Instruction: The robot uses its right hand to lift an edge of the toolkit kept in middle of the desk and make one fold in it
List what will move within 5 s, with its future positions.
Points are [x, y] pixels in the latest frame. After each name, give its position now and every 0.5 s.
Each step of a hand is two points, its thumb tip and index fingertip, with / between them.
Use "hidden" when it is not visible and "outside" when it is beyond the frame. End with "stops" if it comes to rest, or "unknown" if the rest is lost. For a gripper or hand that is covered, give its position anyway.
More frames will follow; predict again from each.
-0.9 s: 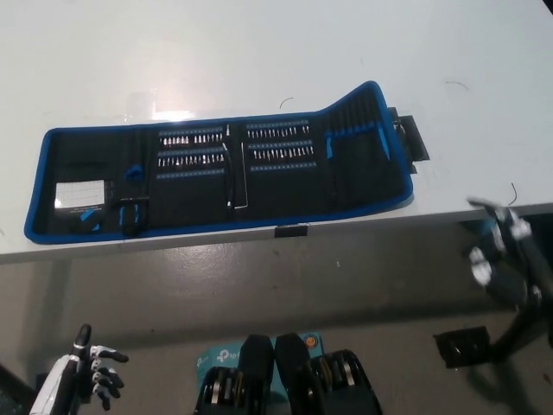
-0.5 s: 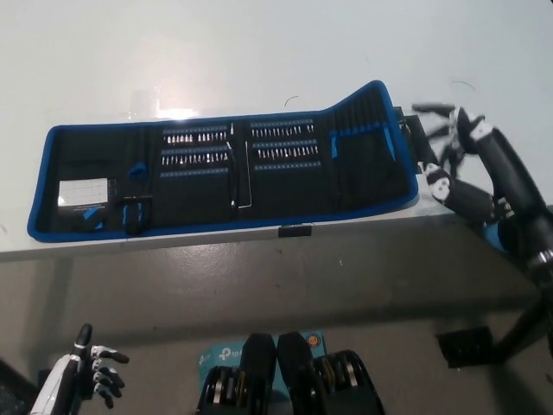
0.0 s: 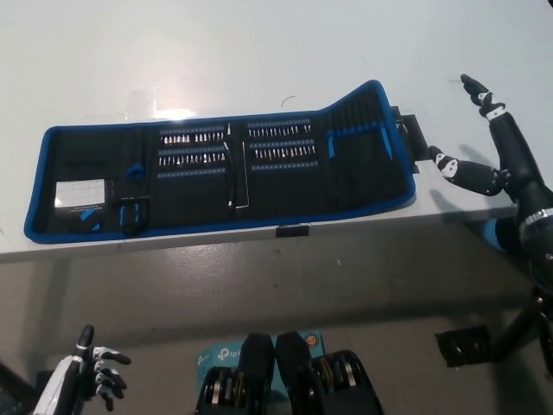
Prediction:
black fabric toolkit with blue trim: [226, 169] [225, 169] [223, 169] [215, 171] [203, 171] [175, 171] [149, 185] [149, 186] [149, 186] [156, 184] [155, 184]
left hand: [88, 328]/[130, 361] [92, 326]/[132, 361] [92, 326]/[132, 361] [93, 325]/[134, 359] [94, 321]/[134, 358] [98, 317]/[137, 353] [103, 315]/[140, 353] [105, 314]/[142, 352] [105, 315]/[142, 353] [103, 318]/[140, 356] [103, 320]/[140, 358]
right hand: [431, 150]/[463, 77] [409, 171]/[442, 113] [389, 179]/[420, 139] [372, 182]/[397, 159] [353, 164]/[371, 145] [295, 153]/[299, 127] [258, 216]/[251, 191] [257, 222]/[250, 191] [259, 241]/[254, 186] [270, 228]/[272, 164] [406, 238]/[393, 199]

